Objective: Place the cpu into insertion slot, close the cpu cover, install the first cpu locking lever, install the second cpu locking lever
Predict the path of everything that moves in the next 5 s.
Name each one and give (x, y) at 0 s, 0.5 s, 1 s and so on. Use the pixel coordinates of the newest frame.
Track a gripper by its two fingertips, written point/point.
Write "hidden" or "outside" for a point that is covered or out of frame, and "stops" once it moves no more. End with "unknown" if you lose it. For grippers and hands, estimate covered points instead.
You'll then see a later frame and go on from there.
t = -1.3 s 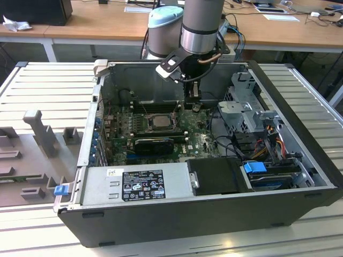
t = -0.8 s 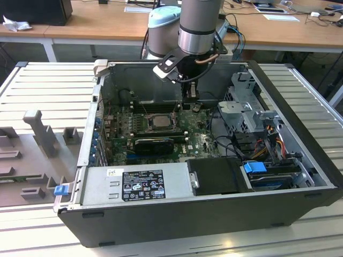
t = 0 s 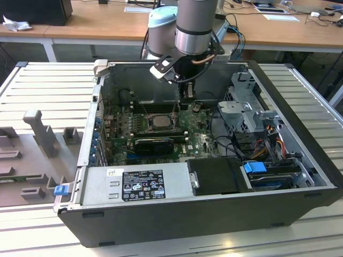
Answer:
metal cpu cover: (174, 113) (170, 116) (166, 118) (163, 121) stops
gripper: (183, 110)/(183, 109) (181, 110)/(181, 110) (179, 110)/(179, 110) (176, 110)/(176, 110) (174, 110)/(174, 110) (172, 110)/(172, 110) (169, 111)/(169, 111) (167, 111)/(167, 111) (166, 111)/(166, 111) (164, 111)/(164, 111) (160, 111)/(160, 111)

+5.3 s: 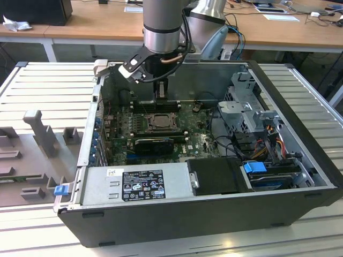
gripper: (160, 110)/(160, 109) (160, 106)/(160, 106) (160, 103)/(160, 103) stops

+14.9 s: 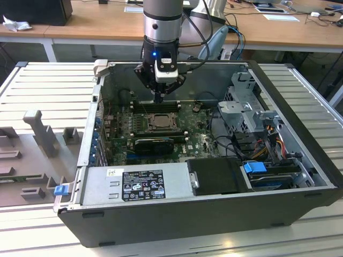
gripper: (159, 103)/(159, 103) (159, 103)/(158, 103) (159, 103)/(158, 103) (159, 103)/(158, 103) (158, 103)/(158, 103) (156, 104)/(156, 104) (146, 105)/(146, 105) (139, 107)/(139, 107) (134, 105)/(134, 105) (134, 102)/(134, 102) (135, 102)/(135, 102)

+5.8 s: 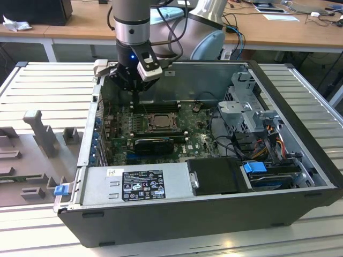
metal cpu locking lever: (143, 104) (144, 104) (145, 104) (147, 104) (151, 105) (156, 107) (158, 108) stops
gripper: (136, 102)/(136, 102) (138, 102)/(138, 102) (140, 102)/(140, 102) (143, 102)/(143, 102) (145, 102)/(145, 102) (148, 102)/(148, 102) (150, 102)/(149, 102) (155, 102)/(155, 102) (157, 103)/(157, 103) (159, 106)/(159, 106) (160, 107)/(159, 107)

